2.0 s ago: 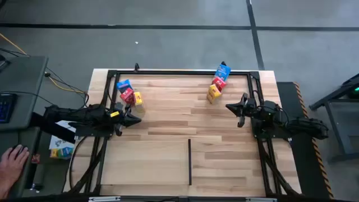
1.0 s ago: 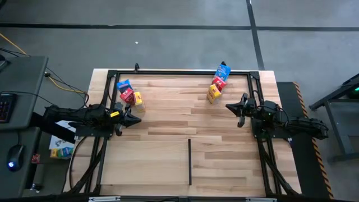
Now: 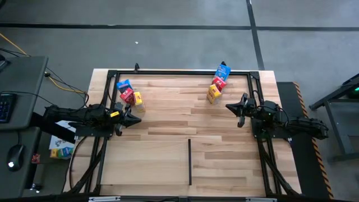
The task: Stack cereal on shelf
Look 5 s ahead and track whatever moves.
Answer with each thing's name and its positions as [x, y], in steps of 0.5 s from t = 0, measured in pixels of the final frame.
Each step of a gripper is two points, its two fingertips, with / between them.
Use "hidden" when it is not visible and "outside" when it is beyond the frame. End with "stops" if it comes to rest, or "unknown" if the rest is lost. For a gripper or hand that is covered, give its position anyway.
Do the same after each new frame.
yellow cereal box: [139, 102] [139, 102] [139, 102] [139, 102] [139, 102] [139, 102] [139, 101] [140, 101] [140, 101] [130, 110] [104, 135]
robot's left gripper: [141, 121]/[141, 121] [140, 120]/[140, 120] [135, 97]/[134, 97] [140, 93]/[146, 96] [132, 96]/[140, 96] [135, 98]/[144, 97] [131, 100]/[140, 99] [136, 102]/[145, 101] [138, 101]/[142, 101] [138, 96]/[140, 99] [103, 130]/[101, 134]

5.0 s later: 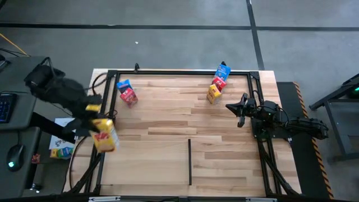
yellow cereal box: [104, 135] [113, 160] [113, 176] [113, 175] [112, 176] [110, 177] stops
robot's left gripper: [103, 130]/[101, 134] [112, 156]/[109, 161] [108, 173]/[107, 178] [108, 171]/[107, 178] [106, 171]/[103, 181] [105, 173]/[100, 187] [115, 151]/[110, 165] [118, 114]/[118, 126] [131, 114]/[128, 124] [143, 98]/[139, 107] [145, 77]/[143, 83]

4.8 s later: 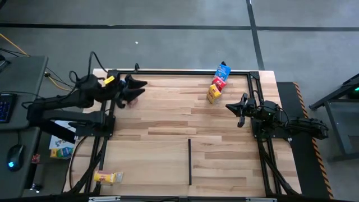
yellow cereal box: [214, 94] [214, 94] [214, 94] [214, 94] [214, 94] [214, 94] [214, 94] hidden hidden [190, 95] [172, 104]
robot's left gripper: [147, 82]/[144, 89] [140, 73]/[138, 79] [133, 75]/[132, 82] stops
robot's right gripper: [226, 106]/[226, 106] [244, 84]/[244, 84] [228, 78]/[229, 78] [218, 81]/[226, 80] [215, 86]/[223, 85] [212, 94]/[221, 92] [210, 96]/[219, 92] [211, 98]/[217, 96] [210, 98]/[213, 97] [191, 95]/[193, 93] [173, 105]/[174, 102]

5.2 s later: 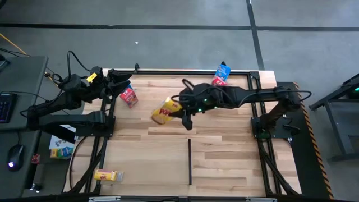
yellow cereal box: [166, 111] [164, 120] [166, 130] [171, 141] [176, 153] [178, 156] [177, 152] [177, 150] [179, 152] stops
robot's right gripper: [170, 114]/[170, 111] [168, 124]/[168, 121] [164, 129]/[164, 125] [163, 139]/[164, 135] [181, 164]/[181, 160] [182, 154]/[182, 150] [182, 153]/[182, 148] [182, 153]/[182, 146] [181, 159]/[182, 147] [182, 161]/[183, 148] [185, 162]/[185, 150]

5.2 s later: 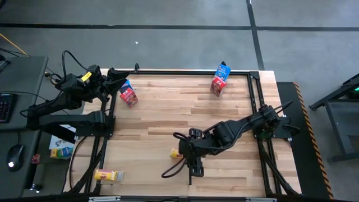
robot's left gripper: [130, 73]/[127, 79] [130, 73]/[127, 80] [130, 77]/[126, 84] [123, 101]/[116, 106] [131, 139]/[122, 147] [108, 161]/[101, 174] [111, 175]/[105, 189] [112, 171]/[105, 185] [113, 174]/[108, 187] [117, 170]/[113, 184] [112, 171]/[108, 184]
robot's right gripper: [185, 163]/[186, 151] [186, 164]/[187, 152] [189, 157]/[190, 145] [186, 146]/[188, 133] [184, 137]/[187, 125] [184, 131]/[189, 119] stops

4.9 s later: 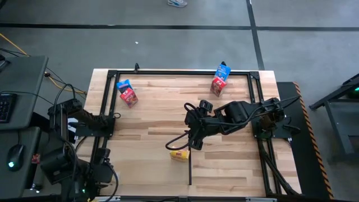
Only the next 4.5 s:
yellow cereal box: [107, 176] [106, 177] [108, 177] [110, 177] [130, 172] [162, 170] [172, 170] stops
robot's left gripper: [112, 171]/[108, 185] [107, 170]/[103, 184] [107, 169]/[103, 182] [105, 171]/[103, 179] [130, 161]/[128, 167] [166, 164]/[165, 169] [169, 162]/[167, 168] [173, 161]/[170, 173] [159, 136]/[157, 148] [137, 122]/[137, 123]
robot's right gripper: [185, 131]/[189, 119] [185, 130]/[189, 118] [185, 129]/[189, 117] [185, 129]/[189, 117] [187, 125]/[192, 113] [190, 119]/[195, 107] [190, 119]/[195, 107] [190, 119]/[195, 107] [194, 121]/[198, 109] [211, 146]/[211, 145]

